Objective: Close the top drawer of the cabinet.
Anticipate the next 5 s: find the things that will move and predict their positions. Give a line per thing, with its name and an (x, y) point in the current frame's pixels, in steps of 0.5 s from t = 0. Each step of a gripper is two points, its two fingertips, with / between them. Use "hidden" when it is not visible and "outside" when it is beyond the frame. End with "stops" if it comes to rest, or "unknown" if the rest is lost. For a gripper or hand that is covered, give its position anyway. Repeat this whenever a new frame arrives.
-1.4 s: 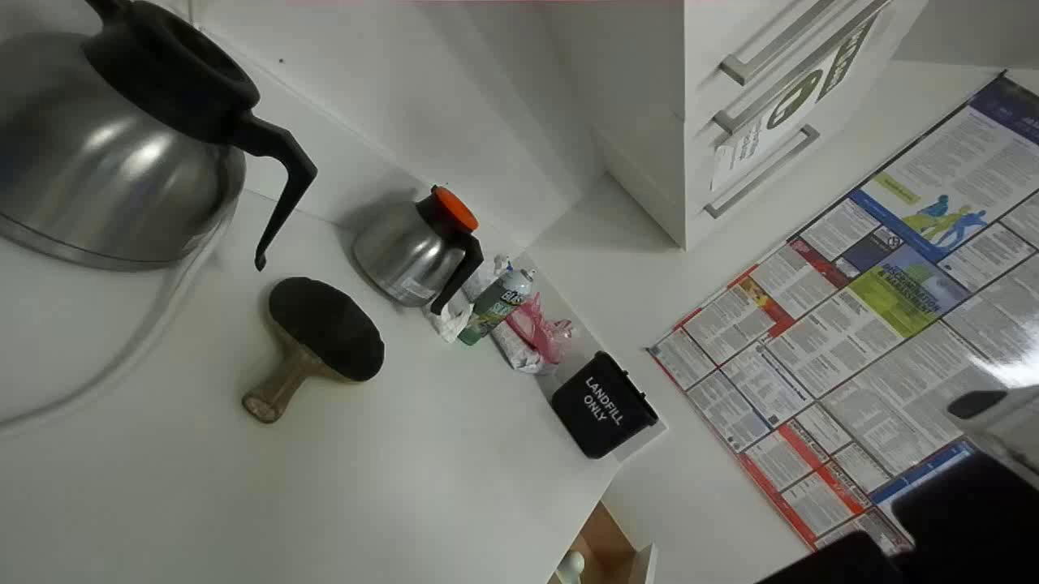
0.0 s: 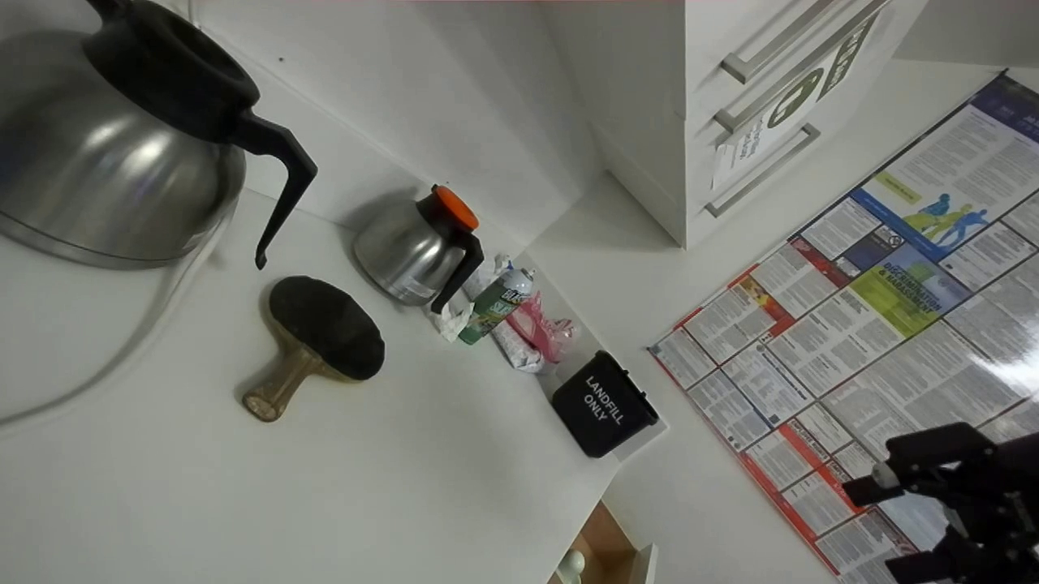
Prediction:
gripper: (884, 565)/(846, 496) outside/(854, 533) outside/(852, 533) outside/(818, 546) outside/(775, 571) outside outside outside outside outside outside

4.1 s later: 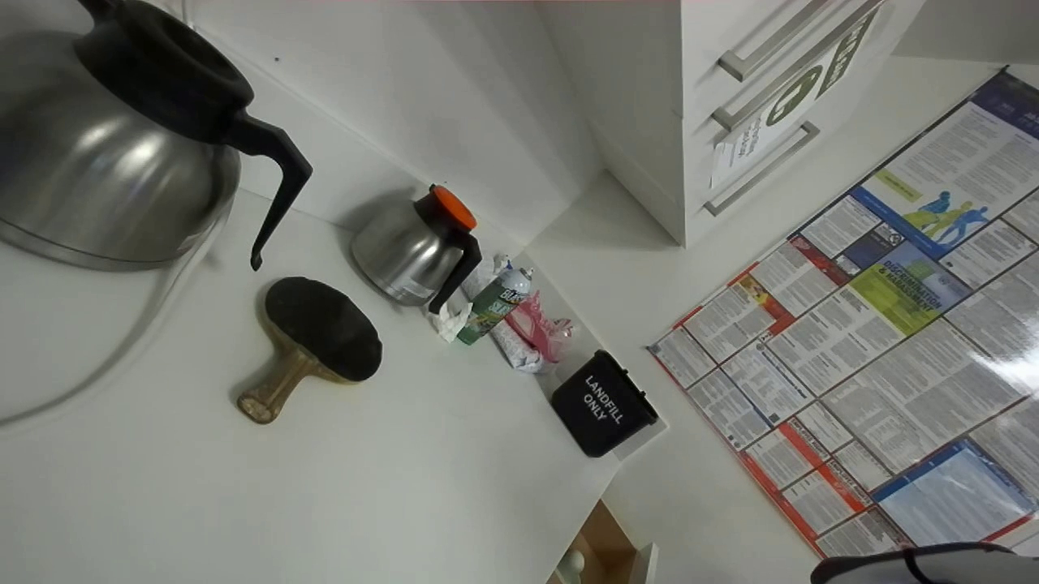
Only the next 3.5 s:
gripper: outside outside outside outside (584, 535)/(584, 535) (567, 526)/(567, 526) outside outside

